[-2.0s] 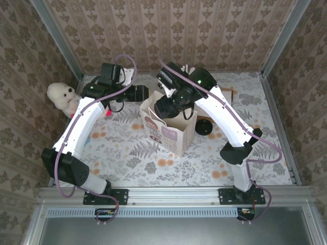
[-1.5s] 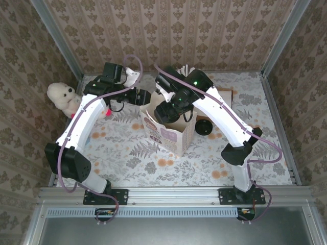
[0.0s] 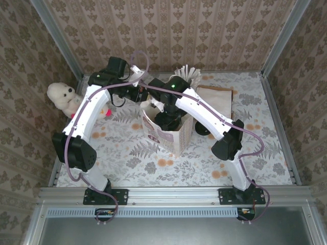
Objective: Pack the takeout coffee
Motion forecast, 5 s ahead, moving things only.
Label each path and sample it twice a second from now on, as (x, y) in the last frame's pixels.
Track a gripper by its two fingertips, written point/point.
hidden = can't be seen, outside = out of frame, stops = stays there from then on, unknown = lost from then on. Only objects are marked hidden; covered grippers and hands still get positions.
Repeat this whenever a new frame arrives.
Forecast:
robot's left gripper: (148, 97)/(148, 97) (143, 92)/(145, 93) (144, 96)/(151, 102) (146, 96)/(148, 98) (147, 96)/(147, 96) (149, 96)/(149, 96) (150, 95)/(150, 95) (149, 94)/(149, 94) stops
robot's right gripper: (164, 129)/(177, 119) (165, 132)/(177, 123) (163, 132)/(176, 123) (165, 134)/(178, 124) (168, 135)/(180, 126) (162, 134)/(175, 126) (159, 131)/(172, 125) (160, 131)/(173, 125) (167, 136)/(180, 129) stops

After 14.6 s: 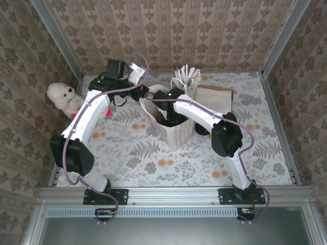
robot's right gripper: (169, 137)/(182, 130) (169, 137)/(182, 131) (168, 137)/(181, 130) (168, 135)/(181, 130) (168, 135)/(181, 129) (166, 136)/(182, 128) (166, 135)/(182, 128) (164, 129)/(181, 121) (159, 113)/(176, 104) (160, 103)/(177, 92) (182, 103)/(201, 101)

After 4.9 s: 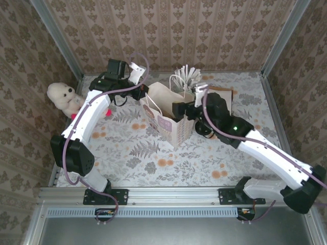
white printed paper bag: (168, 114) (168, 114) (165, 115) (161, 115) (158, 115) (155, 115) (152, 115) (152, 114) stops
robot's left gripper: (148, 91)/(149, 91) (148, 91)/(148, 91) (148, 91)/(148, 91) (144, 93)/(144, 93) (133, 105)/(133, 105) (129, 106)/(129, 106) (128, 109)/(131, 108) (130, 107)/(134, 105) (130, 99)/(136, 97) (108, 96)/(124, 92) (106, 98)/(122, 93)
robot's right gripper: (175, 102)/(195, 98) (186, 109)/(201, 114) (186, 112)/(199, 120) (181, 109)/(183, 110) (169, 98)/(171, 98) (166, 96)/(168, 96) (163, 96)/(165, 96) (177, 90)/(188, 90) (198, 84)/(206, 85) (204, 78)/(209, 80) (202, 82)/(206, 84)

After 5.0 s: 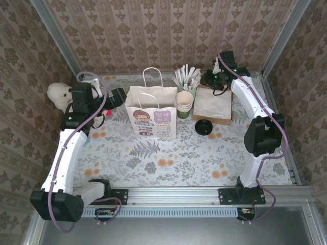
paper-wrapped straw: (192, 84) (191, 85) (191, 85) (191, 87) (192, 87) (192, 86) (187, 90) (180, 93) (175, 92) (168, 83) (145, 91)
robot's left gripper: (106, 98)/(122, 93) (105, 99)/(122, 93) (106, 100)/(122, 94) (107, 100)/(123, 94) (108, 101)/(123, 94) (109, 100)/(124, 94) (112, 99)/(127, 94) (118, 99)/(131, 93) (126, 101)/(137, 95) (131, 102)/(141, 95) (119, 101)/(131, 94)
robot's right gripper: (202, 82)/(206, 84) (198, 80)/(203, 83) (197, 82)/(202, 84) (201, 77)/(205, 79) (201, 79)/(203, 80) (204, 77)/(205, 77) (208, 69)/(209, 69) (203, 79)/(204, 79) (185, 67)/(186, 66) (167, 67)/(168, 67) (139, 78)/(139, 77)

